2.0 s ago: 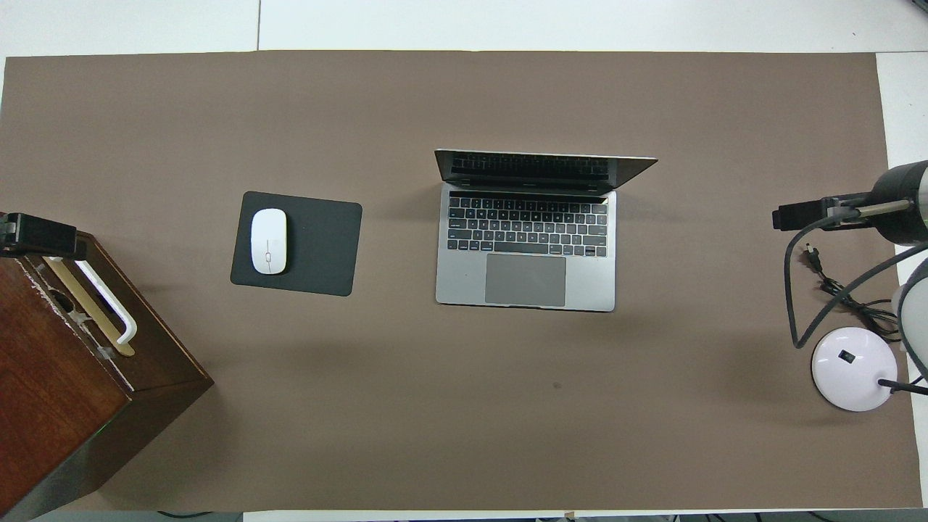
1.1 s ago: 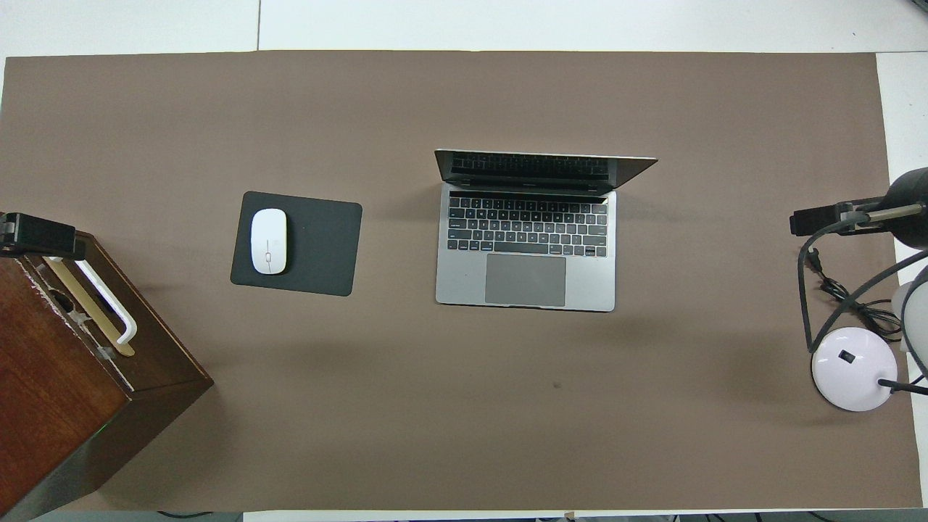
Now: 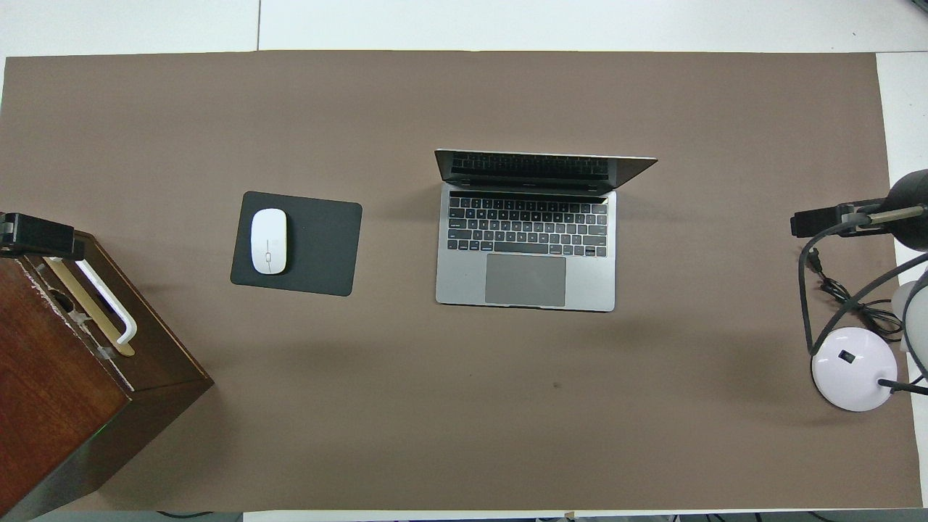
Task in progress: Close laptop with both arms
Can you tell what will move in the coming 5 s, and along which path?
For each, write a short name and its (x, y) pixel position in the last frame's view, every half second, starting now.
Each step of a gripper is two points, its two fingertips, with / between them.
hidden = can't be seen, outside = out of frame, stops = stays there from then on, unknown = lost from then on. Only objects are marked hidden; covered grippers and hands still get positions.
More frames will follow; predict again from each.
robot's left gripper: (73, 249)/outside (73, 239)/outside (65, 242)/(17, 246) (47, 240)/(46, 240) (107, 234)/(106, 234) (187, 243)/(187, 243) (276, 245)/(276, 245) (357, 255)/(356, 255) (423, 262)/(423, 261) (437, 265)/(436, 265) (446, 270)/(445, 269)
robot's right gripper: (872, 218)/(797, 225) (851, 194)/(816, 197) (837, 127)/(837, 127) (735, 72)/(734, 72) (623, 89)/(622, 89) (583, 103)/(583, 103) (564, 99)/(563, 100) (540, 92)/(539, 92) stops

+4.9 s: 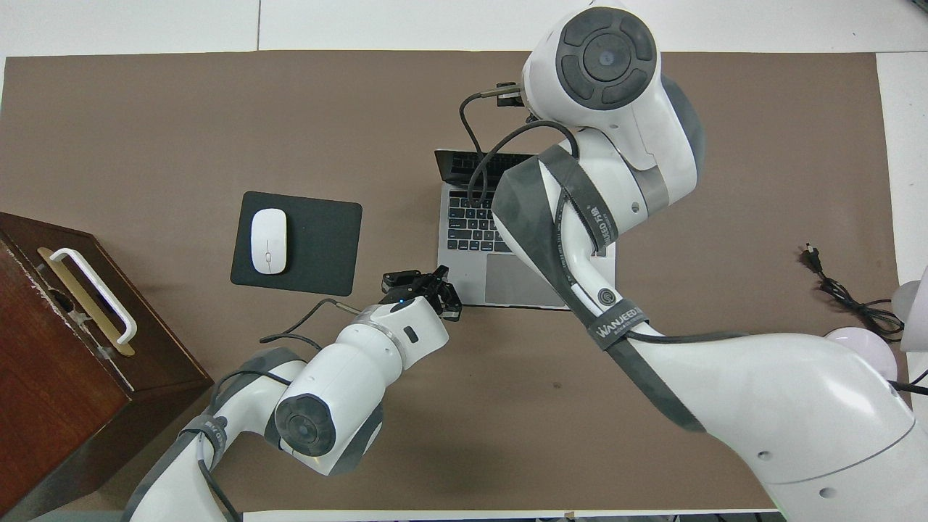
robot's right gripper: (540, 97)/(540, 97) (542, 100)/(541, 100) (547, 103)/(547, 103) (545, 125)/(545, 125) (546, 168)/(545, 168) (550, 184)/(550, 184) (548, 200)/(548, 200) (544, 209)/(544, 209) (543, 213)/(542, 213) stops

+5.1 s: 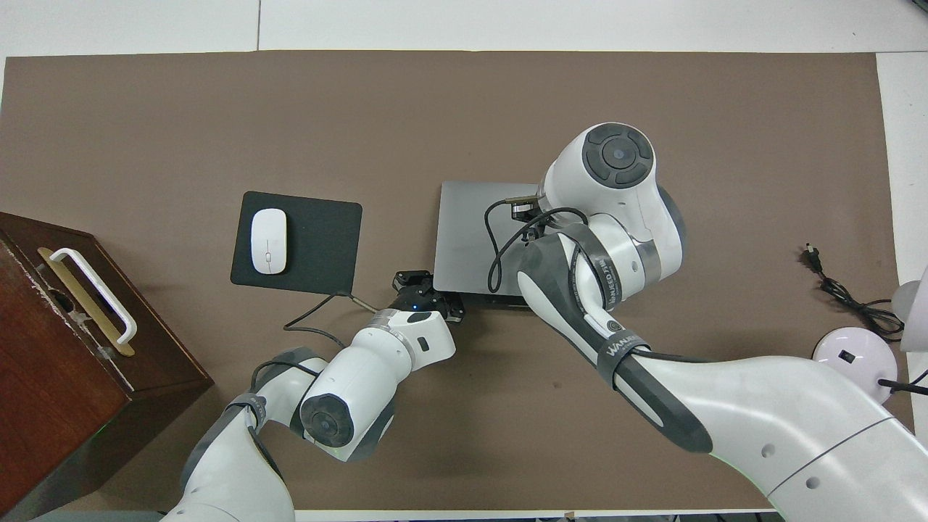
robot's left gripper: (449, 269)/(449, 269) (449, 269)/(449, 269) (449, 269)/(449, 269) (449, 269)/(449, 269) (440, 264)/(440, 263) (440, 264)/(439, 263) (433, 266)/(433, 266) (423, 277)/(422, 277) (412, 293)/(412, 293) (378, 307)/(377, 306) (320, 302)/(319, 302)
robot's right gripper: (542, 218)/(541, 218) (542, 218)/(541, 218) (551, 216)/(551, 216) (572, 200)/(572, 200) (631, 169)/(631, 169) (726, 141)/(726, 142) (720, 142)/(719, 143) (722, 142)/(722, 142) (811, 146)/(772, 150) (899, 197)/(820, 202) (892, 246)/(815, 247)

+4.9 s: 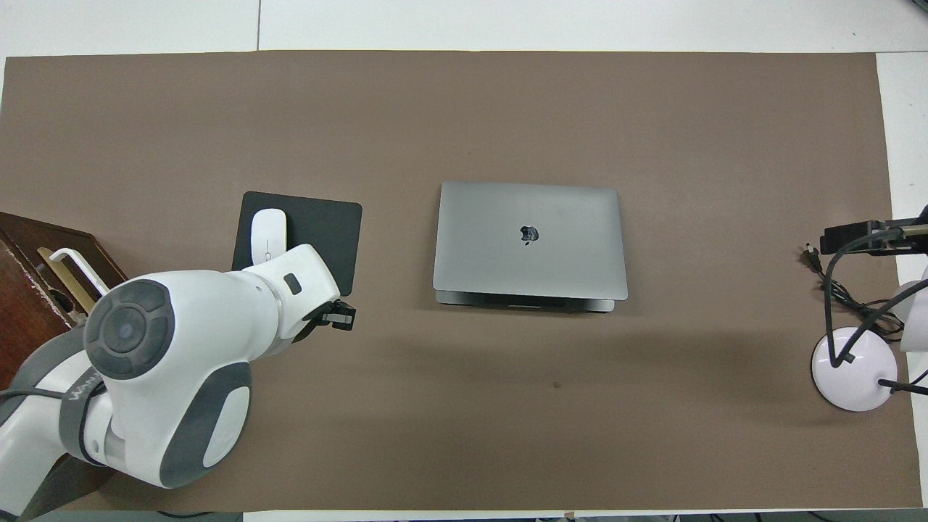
robot's left gripper: (335, 302)/(334, 302) (261, 293)/(261, 293) (208, 280)/(161, 277) (130, 272)/(54, 271) (43, 231)/outside (45, 222)/outside (64, 221)/outside (87, 237)/(10, 242) (97, 241)/(20, 246) stops
robot's right gripper: (906, 244)/(828, 244) (821, 244)/(747, 253) (833, 243)/(757, 253) (879, 243)/(795, 252) (880, 241)/(796, 249) (880, 241)/(795, 250) (875, 240)/(791, 250) (874, 241)/(790, 251) (873, 243)/(790, 253) (881, 243)/(798, 252) (888, 242)/(804, 252)

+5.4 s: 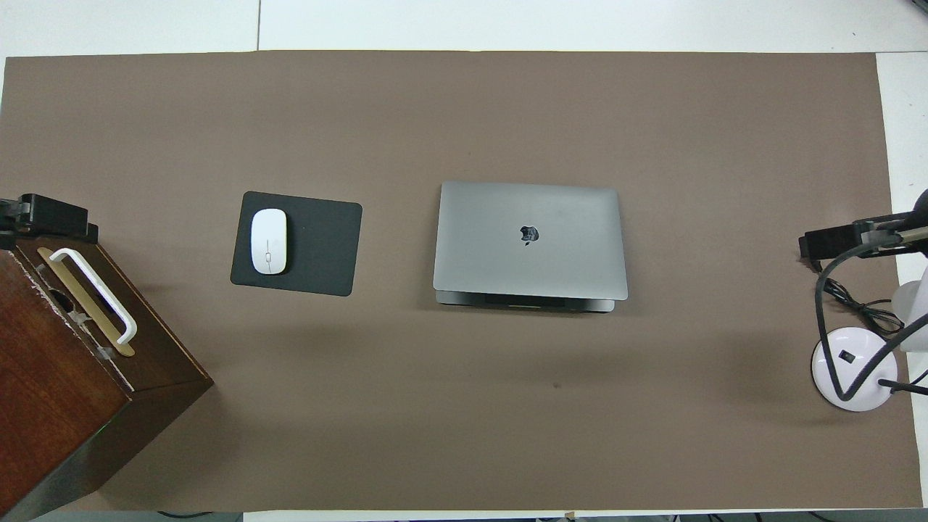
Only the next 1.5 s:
robot's right gripper: (888, 236)/(806, 246) (914, 235)/(831, 245) (914, 236)/(832, 246) (904, 245)/(824, 254)

